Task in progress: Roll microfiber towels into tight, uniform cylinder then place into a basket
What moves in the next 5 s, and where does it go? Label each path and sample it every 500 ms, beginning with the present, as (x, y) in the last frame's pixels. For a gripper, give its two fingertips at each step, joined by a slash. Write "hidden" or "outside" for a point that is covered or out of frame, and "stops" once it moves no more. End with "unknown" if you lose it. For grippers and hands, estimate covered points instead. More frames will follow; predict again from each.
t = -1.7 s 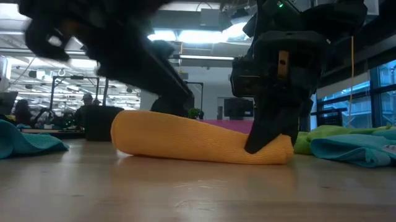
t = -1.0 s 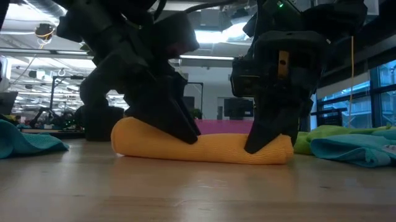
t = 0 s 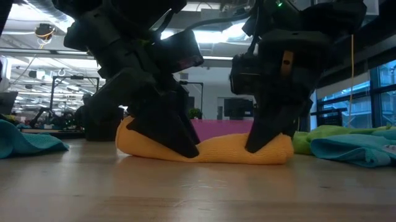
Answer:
left gripper: (194, 157)/(200, 144) (194, 157)/(200, 144) (195, 157)/(200, 144) (196, 157)/(200, 144) (197, 157)/(201, 144) (191, 148)/(195, 136) (180, 136)/(185, 126) (169, 125)/(175, 117) (160, 123)/(166, 117) (156, 136)/(157, 128) (151, 149)/(149, 140)
right gripper: (250, 153)/(255, 144) (241, 154)/(246, 145) (233, 155)/(237, 145) (224, 156)/(228, 145) (216, 140)/(222, 135) (221, 137)/(226, 137) (226, 137)/(232, 138) (228, 136)/(233, 139) (229, 135)/(234, 138) (228, 133)/(234, 136) (228, 131)/(234, 133)

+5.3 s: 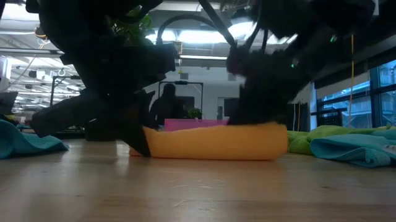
orange microfiber towel: (209, 141) (208, 141) (207, 136) (210, 113) (212, 91) (212, 97) (210, 110) (210, 114) (210, 119) (210, 124) (211, 129)
left gripper: (148, 157)/(144, 147) (148, 157)/(144, 147) (151, 151)/(146, 142) (162, 124)/(158, 116) (174, 96)/(171, 90) (181, 99)/(178, 95) (187, 110)/(184, 108) (186, 115)/(183, 113) (185, 120)/(182, 117) (184, 121)/(182, 119) (186, 112)/(184, 109)
right gripper: (228, 129)/(234, 132) (245, 135)/(243, 128) (258, 136)/(251, 122) (255, 117)/(252, 106) (252, 98)/(254, 90) (244, 104)/(247, 98) (235, 116)/(237, 113) (235, 119)/(237, 116) (235, 122)/(237, 119) (235, 122)/(238, 120) (236, 109)/(238, 107)

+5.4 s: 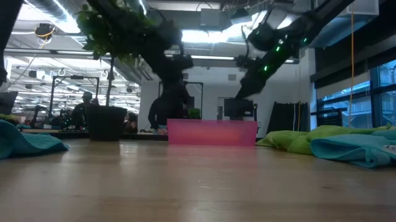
teal microfiber towel: (360, 149) (360, 149) (360, 149) (360, 149) (360, 149) (360, 149) (360, 149) (360, 149) (361, 149) (353, 144) (305, 106)
green microfiber towel: (319, 139) (319, 139) (319, 139) (319, 139) (319, 139) (319, 139) (319, 139) (319, 139) (319, 139) (316, 139) (306, 138)
left gripper: (188, 104)/(185, 102) (181, 73)/(179, 68) (173, 42)/(174, 35) (167, 19)/(169, 9) (166, 27)/(168, 16) (165, 35)/(167, 23) (187, 42)/(191, 31) (210, 48)/(214, 38) (213, 49)/(218, 38) (215, 49)/(220, 38) outside
right gripper: (236, 99)/(239, 96) (247, 84)/(250, 81) (258, 70)/(260, 65) (266, 55)/(268, 50) (262, 43)/(265, 37) (259, 30)/(262, 23) (315, 81)/(329, 76) (371, 132)/(395, 128) (365, 154)/(395, 155) (344, 142)/(367, 146) (266, 47)/(271, 46)

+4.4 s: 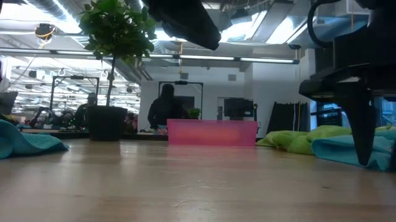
teal microfiber towel: (361, 150) (322, 117) (238, 62) (249, 71) (242, 76) (229, 71) (224, 68) (222, 70) (229, 68) (225, 73) (214, 80)
green microfiber towel: (319, 139) (308, 138) (298, 138) stops
left gripper: (215, 49)/(220, 38) outside outside outside (215, 1)/(212, 0) (210, 2)/(205, 2) (197, 11)/(189, 17) (188, 49)/(175, 55) (197, 73)/(181, 79) (195, 50)/(180, 64) (185, 43)/(170, 52)
right gripper: (364, 166)/(391, 171) (266, 47)/(271, 46) outside outside outside outside outside outside outside outside outside

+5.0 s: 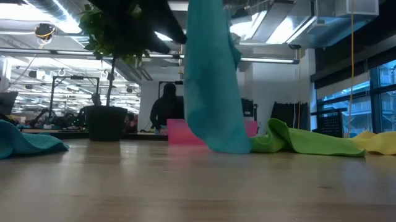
teal microfiber towel: (214, 80) (199, 86) (200, 86) (200, 86) (199, 57) (200, 67) (197, 106) (195, 126) (192, 147) (188, 151) (184, 151)
green microfiber towel: (298, 141) (298, 141) (298, 141) (298, 141) (298, 141) (298, 141) hidden hidden (307, 141) (305, 140) (303, 139)
left gripper: (185, 43)/(170, 52) (169, 68)/(153, 68) (165, 106)/(148, 105) (158, 101)/(153, 100) (135, 5)/(131, 6) outside outside outside (114, 120)/(111, 117) (122, 115)/(119, 112) (132, 108)/(129, 106)
right gripper: outside outside outside outside outside outside outside outside (301, 125)/(304, 121) (295, 116)/(298, 113) (288, 106)/(291, 103)

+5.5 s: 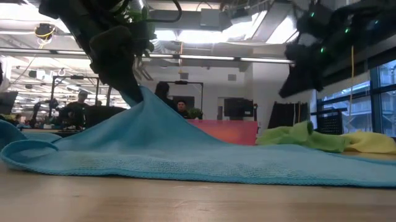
left gripper: (142, 102)/(139, 101) (144, 100)/(141, 99) (145, 99)/(142, 98) (148, 99)/(145, 98) stops
right gripper: (280, 96)/(283, 93) (257, 65)/(259, 57) (233, 45)/(235, 35) (183, 39)/(185, 25) (84, 46)/(93, 50) (33, 101)/(56, 116) (35, 117)/(62, 133) (32, 117)/(51, 130) (29, 116)/(41, 127) (30, 119)/(38, 127) (41, 128)/(53, 133)

